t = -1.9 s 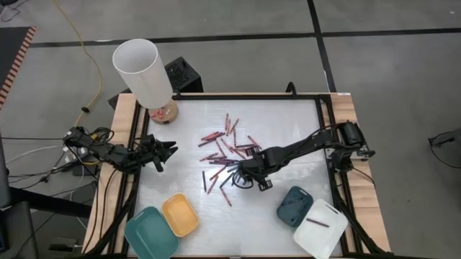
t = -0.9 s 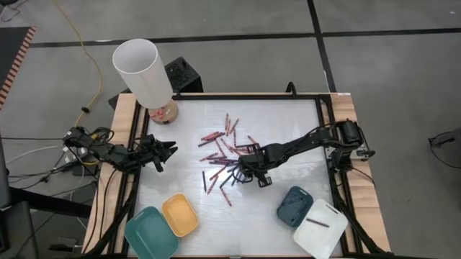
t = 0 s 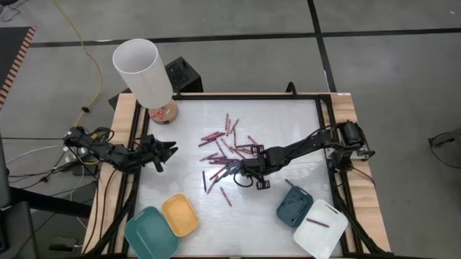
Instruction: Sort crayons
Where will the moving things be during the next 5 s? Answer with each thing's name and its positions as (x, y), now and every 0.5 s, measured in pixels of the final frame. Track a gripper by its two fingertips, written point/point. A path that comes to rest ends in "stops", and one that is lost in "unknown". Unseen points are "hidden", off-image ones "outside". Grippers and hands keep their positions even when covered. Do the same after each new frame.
dark blue crayon: hidden (254, 190) hidden hidden hidden hidden hidden hidden hidden (285, 199) (285, 199)
dark blue crayon: (292, 186) (296, 183) hidden hidden hidden (299, 178) stops
robot's right gripper: (253, 169)/(253, 169) (266, 172)/(266, 172) (285, 192)/(285, 192) (297, 199)/(297, 199) (297, 202)/(297, 202) (294, 208)/(294, 207) (295, 209)/(293, 206) (288, 206)/(287, 203) (277, 184)/(277, 184) (279, 184)/(279, 184) (284, 187)/(284, 187)

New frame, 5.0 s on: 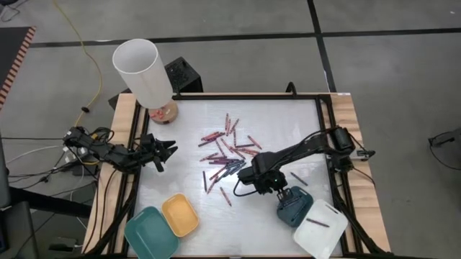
dark blue crayon: (285, 199) (285, 199) (285, 199) (285, 199) (284, 199) (281, 200) (275, 203) (264, 204) (255, 203) (249, 203) (247, 203)
robot's right gripper: (284, 187)/(284, 187) (288, 184)/(288, 184) (290, 185)/(290, 184) (289, 186)/(289, 186) (283, 185)/(283, 185) (292, 185)/(292, 185) (279, 190)/(279, 190) (273, 173)/(273, 173) (287, 162)/(288, 161) (293, 172)/(296, 168) (295, 177)/(297, 171)

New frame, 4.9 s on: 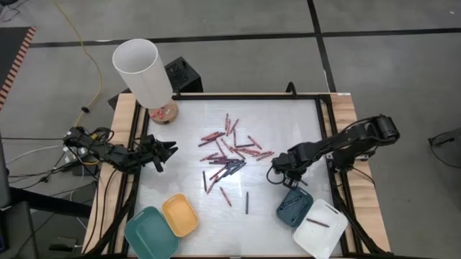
robot's right gripper: (294, 176)/(297, 170) (295, 177)/(296, 175) (288, 170)/(288, 170) (281, 169)/(281, 168) (276, 190)/(276, 190) (288, 207)/(288, 207) (292, 207)/(292, 207) (291, 210)/(291, 209) stops

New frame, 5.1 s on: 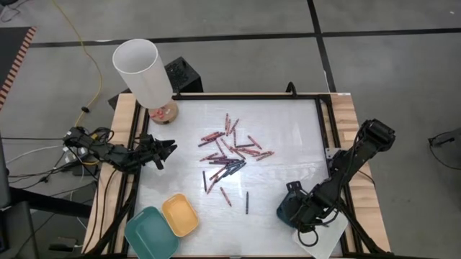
robot's right gripper: (290, 211)/(290, 208) (282, 213)/(282, 209) (234, 207)/(234, 203) (239, 196)/(241, 194) (237, 195)/(239, 192) (226, 206)/(228, 203) (231, 197)/(233, 195) (259, 196)/(262, 194) (255, 196)/(258, 194) (252, 200)/(260, 196) (249, 209)/(257, 204)

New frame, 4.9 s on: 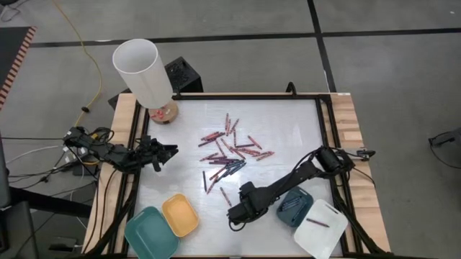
robot's right gripper: (252, 207)/(260, 202) (245, 206)/(253, 202) (244, 203)/(253, 199) (246, 205)/(250, 203) (247, 204)/(247, 204) (254, 203)/(254, 203) (286, 199)/(287, 199) (291, 206)/(291, 206) (292, 206)/(292, 206) (305, 201)/(305, 201) (300, 205)/(300, 205)

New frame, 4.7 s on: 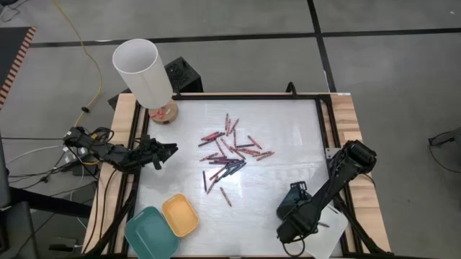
robot's right gripper: (305, 202)/(305, 202) (299, 206)/(299, 206) (297, 206)/(297, 206) (297, 207)/(297, 206) (296, 208)/(296, 207) (296, 208)/(296, 206) (299, 210)/(298, 206) (300, 210)/(300, 206) (280, 201)/(280, 197) (252, 192)/(253, 188) (245, 180)/(245, 176)

